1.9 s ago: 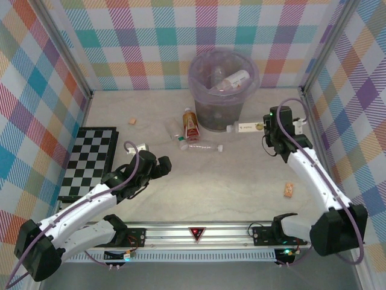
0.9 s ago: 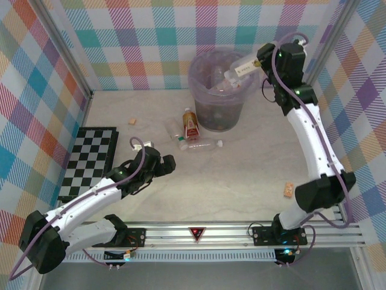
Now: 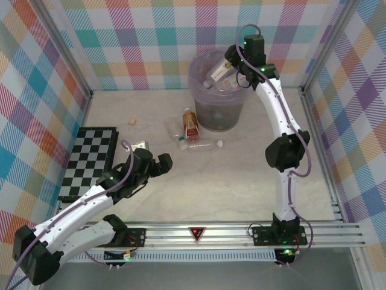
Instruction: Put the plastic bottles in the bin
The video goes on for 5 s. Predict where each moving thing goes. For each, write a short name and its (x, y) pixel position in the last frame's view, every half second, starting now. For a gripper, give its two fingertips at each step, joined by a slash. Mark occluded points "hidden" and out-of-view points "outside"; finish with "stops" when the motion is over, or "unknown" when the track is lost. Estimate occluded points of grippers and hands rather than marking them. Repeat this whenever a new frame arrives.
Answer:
clear bottle with white label: (219, 72) (209, 72) stops
clear bottle with green band: (176, 133) (176, 133) (176, 133) (176, 133) (176, 133) (176, 133) (176, 133) (173, 131) (179, 128) (192, 134) (198, 135)
robot's left gripper: (147, 165)/(167, 158) (148, 166)/(168, 160) (149, 168)/(169, 161) (152, 163)/(172, 156) (162, 142)/(178, 130) (170, 143)/(184, 131) (173, 143)/(181, 134) (171, 142)/(179, 134) (174, 135)/(183, 132) (193, 147)/(202, 147) (198, 148)/(206, 149)
robot's right gripper: (231, 53)/(239, 59) (226, 58)/(238, 69) (235, 52)/(250, 61) (239, 100)/(256, 101) (238, 125)/(254, 126) (241, 131)/(258, 132) (241, 131)/(258, 132) (239, 131)/(255, 132) (219, 124)/(230, 126) (199, 126)/(212, 130) (199, 126)/(207, 128)

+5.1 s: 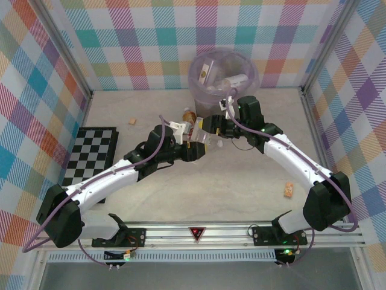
clear bottle with green band: (199, 135) (213, 90) (216, 61) (211, 64) (208, 76) (206, 78) stops
red and gold bottle: (191, 125) (191, 125) (191, 125) (191, 125) (191, 125) (191, 125) (191, 125) (191, 125) (191, 125) (191, 124) (185, 117)
robot's left gripper: (198, 147)/(207, 148) (184, 142)/(199, 144) (174, 152)/(191, 152) (169, 152)/(187, 152) (170, 153)/(188, 152) (172, 155)/(190, 154) (173, 154)/(192, 152) (175, 141)/(194, 135) (181, 137)/(200, 134) (182, 139)/(196, 136) (177, 133)/(191, 131)
robot's right gripper: (200, 126)/(207, 128) (213, 83)/(222, 84) (220, 44)/(230, 45) (208, 57)/(218, 57) (203, 69)/(212, 69) (204, 66)/(219, 65) (212, 66)/(227, 66) (231, 99)/(247, 99) (238, 116)/(256, 117) (237, 124)/(254, 125) (235, 127)/(252, 129)

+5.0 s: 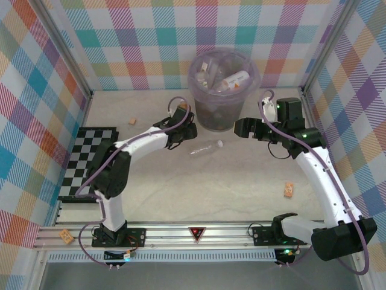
red and gold bottle: (185, 117) (190, 124) (194, 130) (201, 134) (210, 117) (241, 62) (236, 56) (226, 63) (226, 68) stops
robot's left gripper: (177, 133)/(191, 130) (171, 136)/(184, 136) (187, 148)/(198, 151) (192, 152)/(204, 156) (186, 150)/(204, 156) (181, 151)/(199, 155) (176, 151)/(195, 155) (177, 153)/(196, 156) (177, 154)/(197, 156) (180, 155)/(199, 158) (181, 154)/(201, 157)
robot's right gripper: (235, 127)/(251, 129) (221, 123)/(233, 127) (200, 124)/(213, 127) (199, 126)/(208, 129) (206, 106)/(215, 108) (246, 45)/(258, 49) (239, 40)/(249, 44) (226, 53)/(237, 58) (228, 56)/(244, 62) (231, 49)/(243, 52) (225, 58)/(235, 61)

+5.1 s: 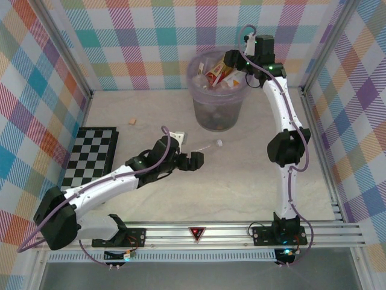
clear unlabeled bottle: (204, 148) (204, 148) (204, 148) (204, 146) (201, 143) (200, 140) (204, 139) (207, 139) (209, 130) (219, 90) (220, 70)
robot's left gripper: (182, 154)/(201, 157) (189, 147)/(208, 154) (190, 142)/(207, 152) (190, 148)/(201, 156) (189, 152)/(197, 157) (185, 153)/(193, 158) (195, 155)/(202, 158) (198, 155)/(205, 159) (198, 148)/(210, 154) (184, 141)/(203, 148) (175, 150)/(194, 155)
robot's right gripper: (224, 58)/(235, 61) (233, 55)/(251, 59) (248, 103)/(266, 106) (250, 122)/(266, 126) (247, 126)/(262, 132) (241, 126)/(252, 133) (212, 128)/(222, 135) (209, 127)/(215, 132) (211, 120)/(214, 123) (228, 70)/(231, 72) (227, 54)/(232, 56)

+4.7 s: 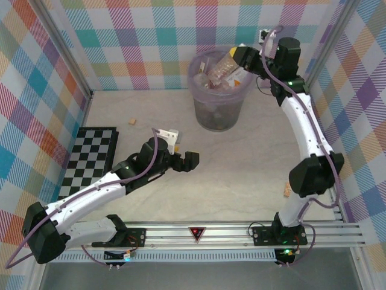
red and gold bottle: (224, 69) (222, 72) (220, 73) stops
clear unlabeled bottle: (224, 67) (217, 71) (212, 75) (211, 77) (211, 82) (211, 83) (211, 86) stops
robot's left gripper: (178, 149)/(198, 155) (175, 149)/(194, 154) (173, 151)/(193, 156) (174, 151)/(193, 156) (173, 151)/(193, 156) (173, 152)/(193, 157) (173, 152)/(193, 157) (173, 151)/(193, 156) (140, 141)/(164, 141) (109, 156)/(132, 152) (115, 150)/(136, 146)
robot's right gripper: (232, 52)/(236, 54) (221, 58)/(227, 60) (214, 63)/(219, 65) (213, 61)/(218, 62) (207, 75)/(213, 76) (209, 68)/(224, 69) (213, 69)/(222, 70) (212, 67)/(223, 68) (242, 86)/(263, 87) (259, 144)/(281, 146) (257, 145)/(278, 148)

